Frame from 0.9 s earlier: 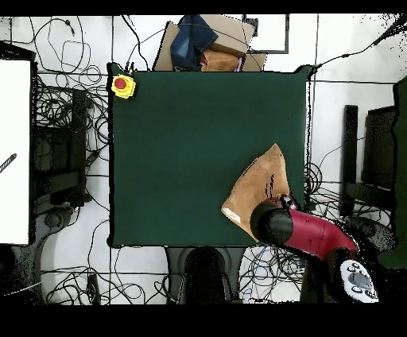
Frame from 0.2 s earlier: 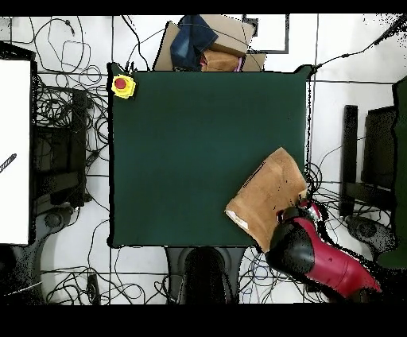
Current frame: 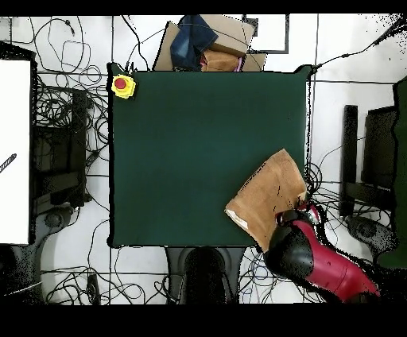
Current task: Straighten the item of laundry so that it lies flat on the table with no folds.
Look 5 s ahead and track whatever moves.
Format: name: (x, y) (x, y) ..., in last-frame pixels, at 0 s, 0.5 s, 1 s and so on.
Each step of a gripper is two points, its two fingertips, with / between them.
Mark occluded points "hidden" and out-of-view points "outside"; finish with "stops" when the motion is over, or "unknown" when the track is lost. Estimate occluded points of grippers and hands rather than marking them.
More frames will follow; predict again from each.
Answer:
tan towel: (269, 201) (266, 199) (243, 200) (209, 234) (195, 244) (182, 242) (193, 228) (200, 219) (217, 213) (229, 218) (248, 239)
gripper: (299, 202)/(299, 202) (282, 204)/(282, 204) (235, 216)/(235, 216) (207, 251)/(207, 251) (177, 271)/(177, 271) (190, 258)/(190, 258) (206, 243)/(206, 243) (212, 231)/(212, 231) (236, 220)/(236, 220) (246, 245)/(246, 245) (273, 267)/(273, 267)

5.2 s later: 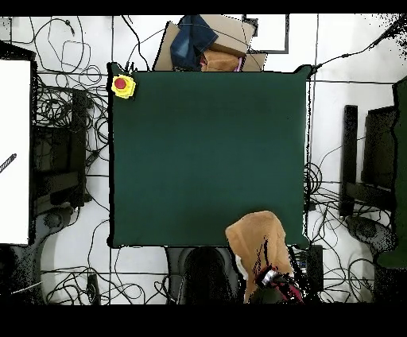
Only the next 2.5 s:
tan towel: (259, 250) (266, 253) (285, 265) (287, 270) (289, 231) (271, 206)
gripper: (282, 274)/(282, 274) (294, 280)/(294, 280) (302, 290)/(302, 290) (327, 300)/(327, 300) (319, 229)/(319, 229) (262, 192)/(262, 192)

